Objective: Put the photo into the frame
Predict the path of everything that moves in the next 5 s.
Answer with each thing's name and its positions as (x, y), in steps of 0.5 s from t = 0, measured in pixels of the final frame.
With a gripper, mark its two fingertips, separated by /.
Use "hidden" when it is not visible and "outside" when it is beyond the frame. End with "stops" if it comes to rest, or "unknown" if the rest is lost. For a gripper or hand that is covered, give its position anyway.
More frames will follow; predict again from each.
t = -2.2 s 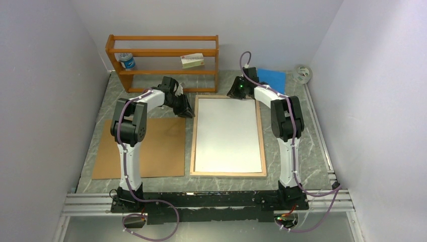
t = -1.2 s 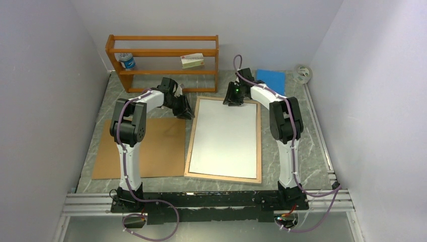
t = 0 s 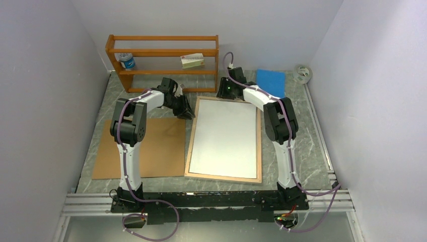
wooden picture frame: (225, 138) (225, 139) (224, 140) (224, 140) (224, 140) (224, 140) (222, 140) (216, 138) (202, 138) (198, 140) (199, 140)
white photo sheet: (225, 138) (225, 139) (224, 140) (224, 140) (224, 140) (224, 140) (222, 140) (216, 138) (202, 138) (198, 140) (199, 140)
robot's left gripper: (192, 118)/(195, 117) (192, 118)/(195, 117) (192, 119)/(195, 117) (192, 120)/(195, 118) (187, 120)/(197, 115) (190, 125)/(199, 121) (195, 128)/(201, 125) (195, 112)/(201, 109) (188, 110)/(194, 109) (186, 112)/(196, 110) (171, 110)/(184, 106)
robot's right gripper: (217, 96)/(222, 97) (217, 95)/(223, 96) (218, 97)/(223, 98) (220, 103)/(225, 104) (233, 101)/(243, 103) (252, 129)/(266, 136) (248, 140)/(261, 148) (239, 145)/(250, 155) (216, 150)/(226, 161) (214, 147)/(228, 158) (234, 130)/(249, 141)

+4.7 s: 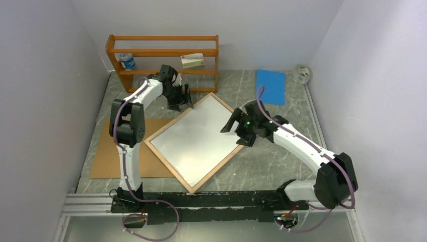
wooden picture frame: (198, 140) (201, 140) (203, 140) (207, 141) (211, 142) stops
white photo sheet: (198, 140) (201, 140) (203, 140) (207, 141) (211, 142) stops
robot's left gripper: (181, 111)/(193, 107) (155, 129)/(169, 121) (150, 154)/(163, 143) (160, 139)/(170, 133) (164, 129)/(175, 123) stops
robot's right gripper: (222, 131)/(237, 142) (235, 108)/(251, 114) (234, 113)/(249, 116) (240, 129)/(255, 133) (248, 140)/(257, 143) (252, 144)/(260, 147) (253, 157)/(263, 161) (254, 155)/(263, 159) (252, 154)/(259, 158) (245, 154)/(252, 158) (249, 128)/(258, 133)

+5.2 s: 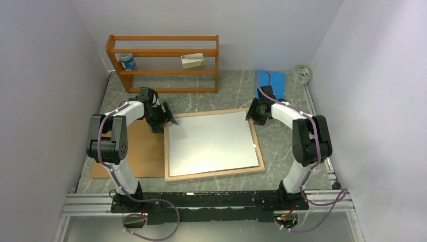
robot's right gripper: (247, 119)/(254, 122) (243, 112)/(249, 115) (239, 112)/(244, 115) (240, 112)/(249, 115) (243, 114)/(252, 117) (240, 121)/(249, 124) (240, 123)/(252, 126) (241, 135)/(253, 139) (239, 134)/(252, 137) (245, 126)/(258, 130) (247, 137)/(255, 139)

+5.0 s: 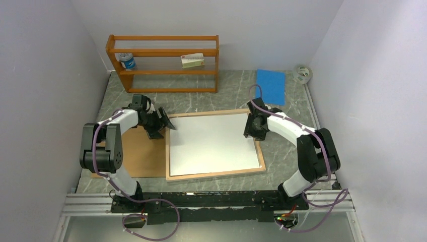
wooden picture frame: (213, 144) (213, 144) (214, 144) (215, 143) (219, 142) (219, 142) (220, 140) stops
white photo sheet: (213, 144) (213, 144) (214, 144) (215, 143) (219, 142) (219, 142) (220, 140) stops
robot's left gripper: (163, 137)/(174, 128) (163, 139)/(174, 130) (158, 135)/(168, 127) (159, 148)/(162, 145) (169, 150)/(172, 147) (154, 151)/(159, 147) (156, 150)/(162, 143) (167, 140)/(174, 128) (178, 136)/(181, 124) (182, 130)/(182, 124) (183, 130)/(182, 124)
robot's right gripper: (247, 136)/(256, 139) (242, 137)/(254, 140) (235, 132)/(246, 134) (194, 134)/(205, 133) (180, 141)/(191, 139) (171, 145)/(178, 144) (175, 147)/(177, 146) (175, 141)/(177, 140) (175, 142)/(176, 141) (167, 141)/(181, 139) (199, 118)/(214, 120)

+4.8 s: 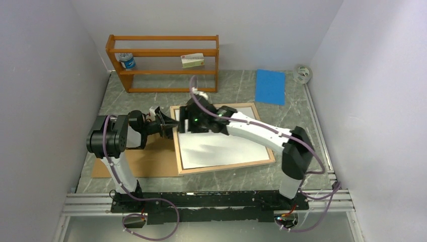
wooden picture frame: (220, 138) (220, 138) (221, 132) (220, 130) (220, 129) (217, 135) (217, 137) (217, 136) (217, 132) (216, 127) (216, 125)
white photo sheet: (220, 138) (220, 138) (221, 132) (221, 130) (220, 129) (218, 135) (218, 137) (218, 136) (217, 132) (216, 127) (216, 125)
robot's left gripper: (183, 130)/(182, 123) (182, 131)/(182, 125) (181, 127)/(182, 120) (184, 120)/(184, 115) (184, 116)/(184, 112) (182, 124)/(185, 113) (177, 134)/(184, 122) (178, 130)/(184, 118) (178, 125)/(185, 112) (177, 127)/(184, 115) (178, 126)/(181, 120)
robot's right gripper: (179, 129)/(194, 129) (243, 116)/(259, 122) (255, 121)/(269, 130) (248, 116)/(259, 126) (248, 116)/(259, 126) (251, 118)/(264, 128) (256, 123)/(267, 130) (253, 127)/(260, 131) (255, 130)/(259, 132) stops

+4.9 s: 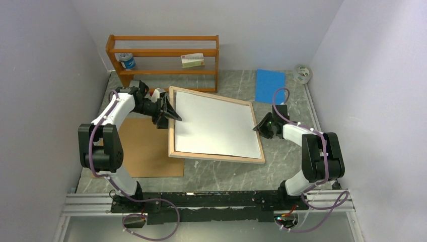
wooden picture frame: (216, 126) (216, 123) (216, 121) (216, 119) (214, 122) (212, 127) (211, 134) (211, 137) stops
white photo sheet: (216, 126) (216, 123) (216, 121) (216, 119) (214, 122) (213, 127) (212, 134) (212, 137) stops
robot's left gripper: (177, 127)/(182, 120) (180, 122)/(181, 119) (185, 120)/(187, 113) (189, 116)/(189, 111) (184, 123)/(189, 111) (178, 136)/(187, 124) (174, 146)/(185, 135) (165, 151)/(177, 141) (150, 137)/(165, 129) (175, 109)/(187, 107) (178, 108)/(191, 108)
robot's right gripper: (255, 130)/(258, 133) (254, 130)/(257, 133) (252, 128)/(255, 131) (251, 128)/(255, 131) (251, 127)/(255, 131) (248, 125)/(259, 134) (253, 127)/(265, 136) (256, 130)/(268, 140) (251, 136)/(262, 147) (222, 157)/(235, 160) (211, 163)/(224, 163)

